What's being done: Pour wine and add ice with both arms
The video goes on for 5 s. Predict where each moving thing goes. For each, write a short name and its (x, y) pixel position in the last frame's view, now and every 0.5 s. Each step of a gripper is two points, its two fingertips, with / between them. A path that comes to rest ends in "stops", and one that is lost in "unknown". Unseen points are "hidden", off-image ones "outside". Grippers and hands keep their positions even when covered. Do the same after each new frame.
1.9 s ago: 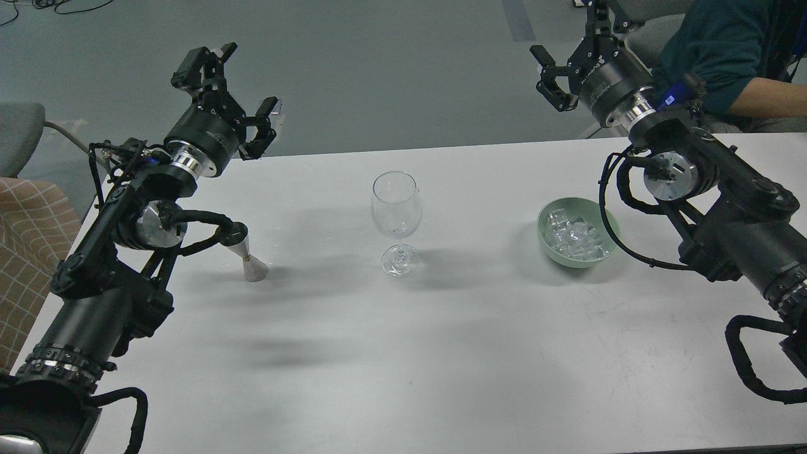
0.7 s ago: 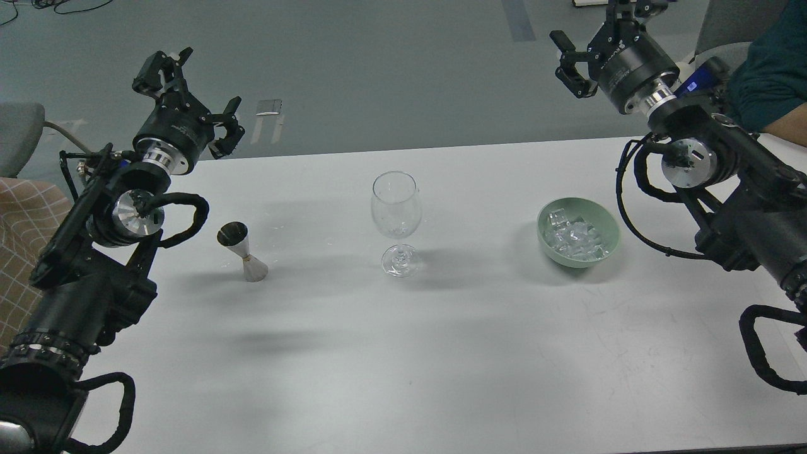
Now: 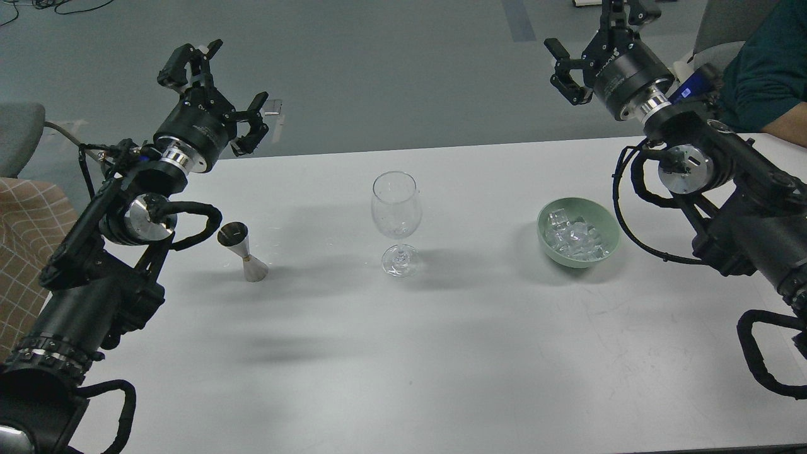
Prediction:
robot's left gripper: (217, 43)/(261, 91) (219, 39)/(263, 88) (208, 55)/(255, 104) (134, 143)/(195, 181) (135, 237)/(198, 262) (168, 273)/(225, 290) (185, 264)/(239, 279) (197, 259)/(248, 273) (211, 250)/(261, 265) (217, 246)/(265, 261) (229, 244)/(274, 259)
robot's right gripper: outside/(551, 40) outside/(547, 42) outside/(547, 42) outside/(546, 46) outside/(539, 54) (577, 0)/(542, 58) (576, 5)/(541, 62) (577, 9)/(542, 65) stops

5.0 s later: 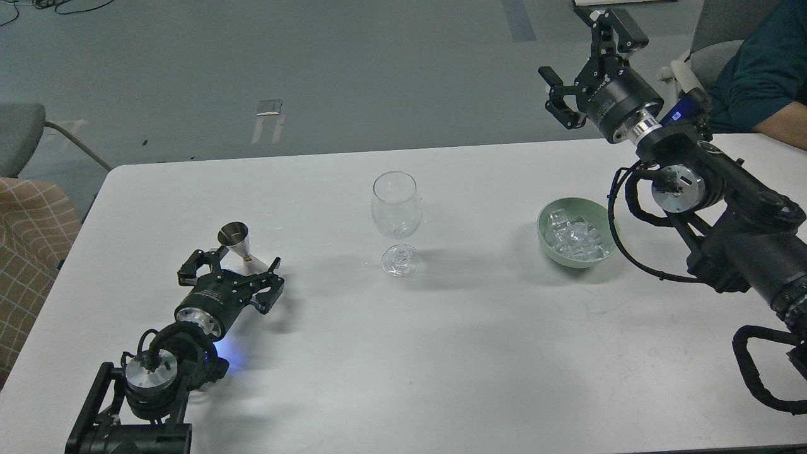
metal jigger: (243, 252) (243, 252) (242, 252) (242, 240) (236, 210) (248, 158) (285, 159) (305, 169) (320, 174) (330, 176) (337, 175)
robot's left gripper: (230, 244)/(275, 259) (233, 238)/(273, 251) (244, 238)/(257, 242) (247, 233)/(247, 233) (243, 205)/(243, 205) (257, 156)/(257, 156) (293, 158)/(293, 158) (316, 168)/(316, 168) (328, 169)/(328, 169) (339, 172)/(339, 172) (338, 169)/(338, 169)

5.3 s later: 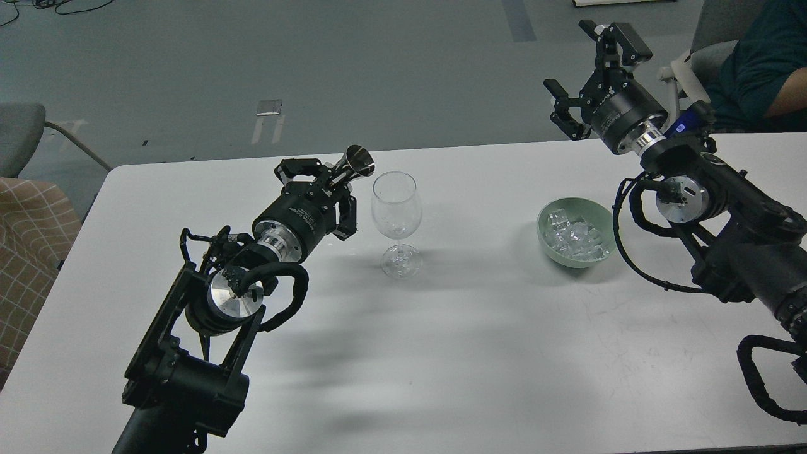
metal jigger: (340, 174) (345, 176) (348, 178) (348, 179) (347, 173) (348, 167) (349, 161) (349, 157) (350, 155) (347, 152) (343, 150)
robot's left gripper: (346, 167)/(346, 167) (346, 168)/(346, 168) (355, 171)/(355, 171) (353, 171)/(353, 171) (353, 162)/(353, 162) (353, 156)/(353, 156) (354, 148)/(354, 148) (352, 145)/(352, 145) (352, 141)/(352, 141) (351, 138)/(351, 138) (344, 132)/(344, 132)

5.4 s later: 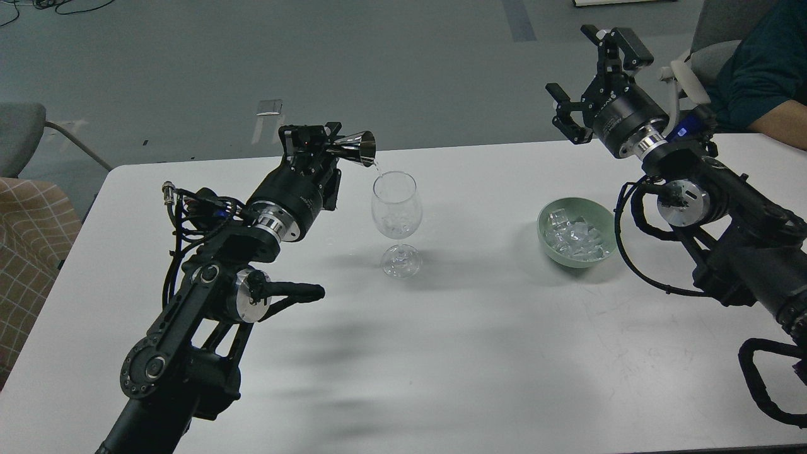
metal jigger: (339, 148) (342, 143) (348, 143) (314, 133) (250, 152) (234, 221) (233, 240) (232, 243) (234, 247) stops
robot's left gripper: (338, 129)/(338, 129) (345, 124)/(345, 124) (351, 122)/(351, 122) (317, 109)/(317, 109) (242, 161)/(242, 161) (243, 223)/(243, 223) (237, 233)/(242, 235) (232, 233)/(246, 237) (231, 232)/(251, 237) (231, 232)/(252, 237) (222, 229)/(259, 239)

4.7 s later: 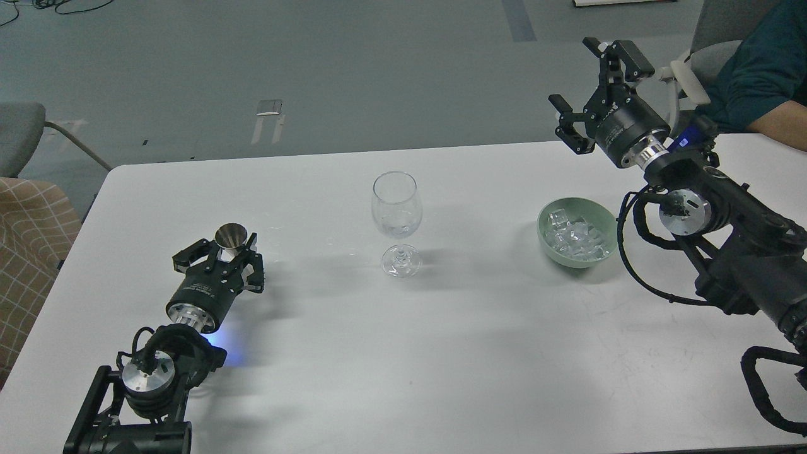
robot's left gripper: (230, 230)/(253, 236) (218, 229)/(262, 241) (213, 230)/(263, 243) (203, 238)/(254, 250) (192, 252)/(243, 266) (98, 269)/(160, 277) outside/(59, 200) (60, 61)/(133, 103) (85, 21)/(151, 72) (100, 19)/(165, 71) (104, 17)/(170, 69)
robot's right gripper: (587, 44)/(554, 97) (587, 44)/(554, 97) (587, 44)/(554, 97) (585, 45)/(553, 97) (588, 45)/(555, 97) (592, 43)/(559, 96) (649, 34)/(613, 91) (645, 69)/(648, 110) (612, 166)/(652, 158) (592, 222)/(632, 209) (573, 227)/(602, 215)

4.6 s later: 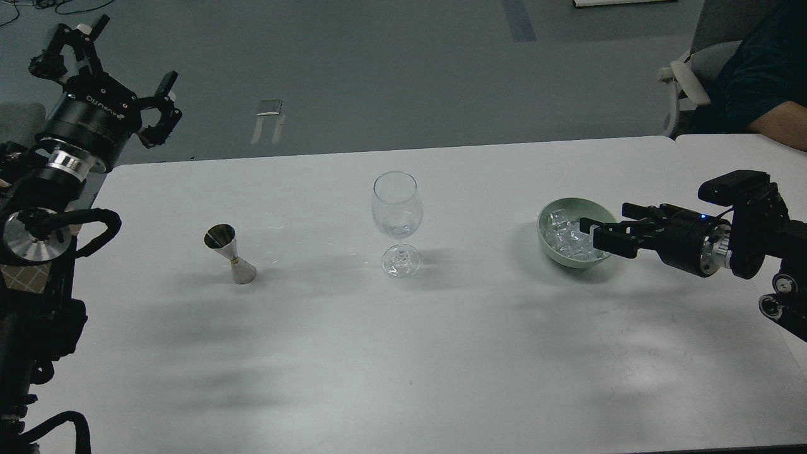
clear ice cube: (566, 231) (566, 231) (566, 231) (566, 231) (566, 231) (581, 223) (579, 117) (456, 64) (415, 129) (390, 158) (399, 172)
robot's right gripper: (582, 228)/(620, 215) (572, 230)/(601, 218) (567, 236)/(596, 225) (560, 236)/(582, 227) (560, 241)/(576, 234) (581, 229)/(581, 229) (576, 130)/(576, 130) (457, 76)/(457, 76) (412, 146)/(412, 146) (396, 169)/(396, 169) (405, 182)/(405, 182)

